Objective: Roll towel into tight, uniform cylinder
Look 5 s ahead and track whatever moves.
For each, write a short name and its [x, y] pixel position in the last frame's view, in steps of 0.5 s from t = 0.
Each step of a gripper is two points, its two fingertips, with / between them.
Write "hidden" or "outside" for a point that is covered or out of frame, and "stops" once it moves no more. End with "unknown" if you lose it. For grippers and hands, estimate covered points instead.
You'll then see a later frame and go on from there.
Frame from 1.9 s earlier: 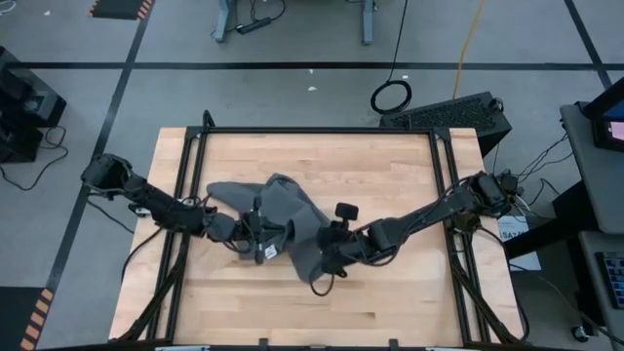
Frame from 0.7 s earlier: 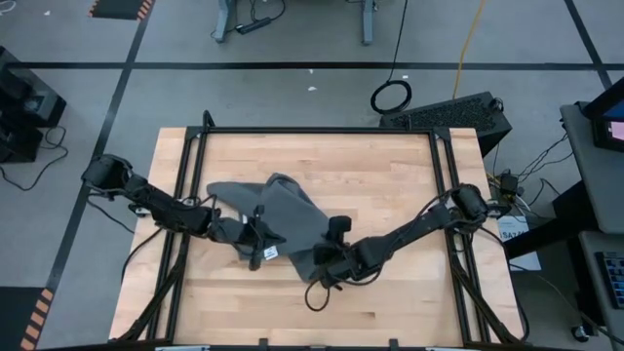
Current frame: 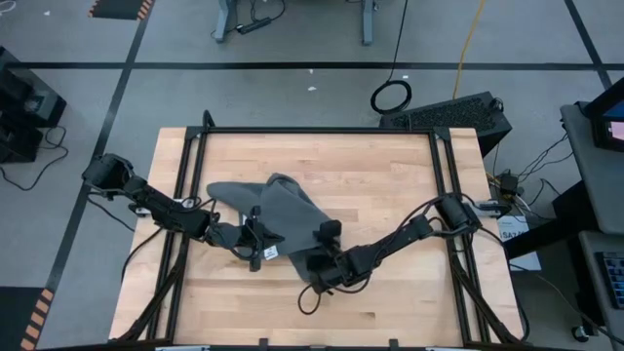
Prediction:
gray towel: [282, 220] [283, 221] [284, 221] [286, 221] [292, 220] [295, 219] [296, 218] [296, 219] [296, 219] [296, 219] [297, 224]
robot's left gripper: [284, 239]/[284, 240] [284, 240]/[284, 244] [283, 234]/[284, 250] [296, 232]/[297, 242] [301, 234]/[301, 235] [302, 246]/[301, 251] [308, 230]/[307, 238] [311, 243]/[311, 247] [311, 237]/[316, 253] [311, 234]/[313, 240] [309, 256]/[309, 256]
robot's right gripper: [313, 243]/[314, 231] [314, 233]/[314, 233] [321, 226]/[321, 225] [324, 225]/[324, 225] [334, 227]/[334, 226] [337, 232]/[337, 232] [333, 231]/[333, 231] [332, 231]/[332, 231] [330, 229]/[330, 229] [329, 229]/[329, 228] [329, 234]/[329, 234]

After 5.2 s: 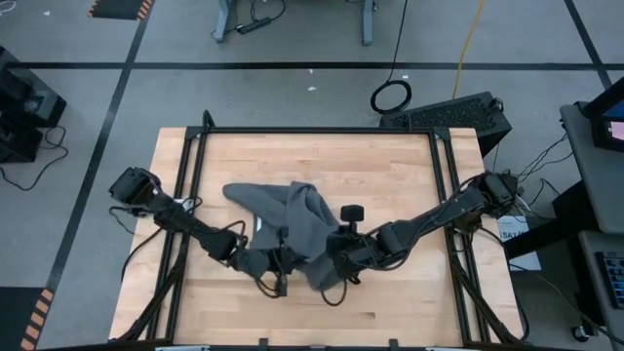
robot's left gripper: [311, 260]/[311, 261] [315, 259]/[314, 262] [315, 259]/[314, 262] [316, 259]/[315, 262] [303, 253]/[301, 266] [286, 265]/[283, 278] [301, 265]/[296, 275] [308, 255]/[307, 258] [311, 243]/[311, 243] [310, 258]/[310, 260] [302, 269]/[299, 279]
robot's right gripper: [333, 238]/[333, 233] [343, 259]/[344, 246] [329, 273]/[330, 262] [325, 260]/[326, 254] [339, 264]/[339, 264] [342, 270]/[342, 270] [341, 268]/[341, 268] [341, 268]/[341, 268] [348, 283]/[348, 283] [360, 300]/[359, 291] [355, 291]/[355, 281]

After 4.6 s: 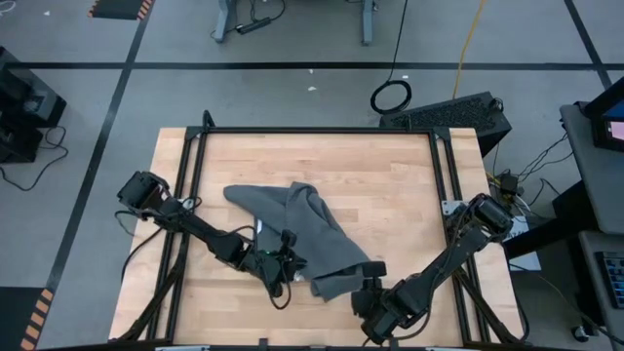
robot's left gripper: [307, 261]/[306, 265] [302, 267]/[299, 277] [310, 255]/[308, 264] [312, 253]/[312, 253] [310, 260]/[310, 260] [311, 260]/[311, 260] [309, 258]/[308, 267] [307, 258]/[306, 270] [311, 249]/[309, 254] stops
robot's right gripper: [363, 301]/[362, 291] [350, 291]/[350, 280] [334, 286]/[334, 273] [332, 282]/[333, 270] [325, 275]/[325, 263] [323, 265]/[322, 256] [325, 258]/[325, 258] [325, 251]/[325, 251] [323, 246]/[323, 246] stops

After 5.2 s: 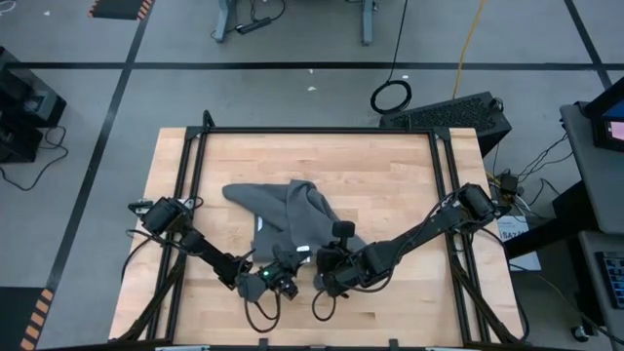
robot's left gripper: [311, 253]/[311, 253] [313, 254]/[313, 255] [315, 249]/[315, 249] [316, 247]/[316, 247] [316, 246]/[316, 247] [319, 254]/[319, 255] [323, 255]/[323, 256] [325, 263]/[325, 265] [325, 262]/[325, 263] [325, 266]/[326, 267] [326, 269]/[326, 270]
robot's right gripper: [323, 246]/[323, 246] [341, 279]/[342, 264] [332, 306]/[332, 292] [328, 298]/[329, 285] [330, 297]/[330, 289] [330, 289]/[330, 288] [323, 278]/[323, 278] [324, 269]/[324, 269] [327, 270]/[328, 270] [326, 271]/[330, 262] [326, 268]/[327, 264]

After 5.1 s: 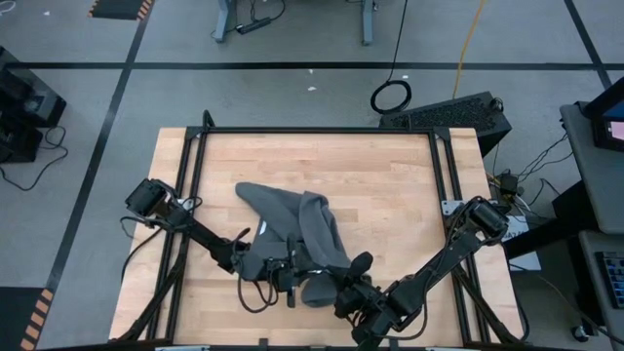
robot's left gripper: [326, 269]/[326, 271] [302, 264]/[304, 279] [293, 275]/[292, 289] [299, 275]/[299, 277] [307, 288]/[307, 288] [310, 281]/[310, 281] stops
robot's right gripper: [326, 267]/[327, 266] [329, 264]/[329, 264] [328, 264]/[328, 264] [328, 266]/[328, 266] [325, 273]/[325, 273] [324, 275]/[324, 275] [323, 277]/[324, 272] [320, 282]/[323, 271] [320, 285]/[322, 274] [322, 282]/[323, 274] [324, 276]/[324, 276]

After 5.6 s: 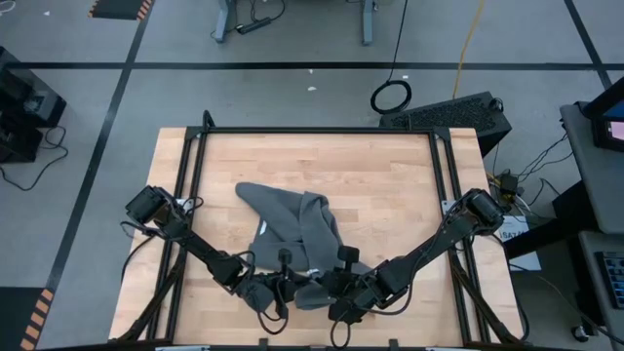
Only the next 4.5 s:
robot's left gripper: [312, 280]/[312, 281] [311, 270]/[312, 280] [306, 270]/[306, 281] [306, 270]/[306, 274] [301, 264]/[301, 269] [308, 265]/[308, 273] [303, 268]/[302, 276] [308, 269]/[307, 278] [307, 271]/[306, 279] [301, 269]/[300, 277]

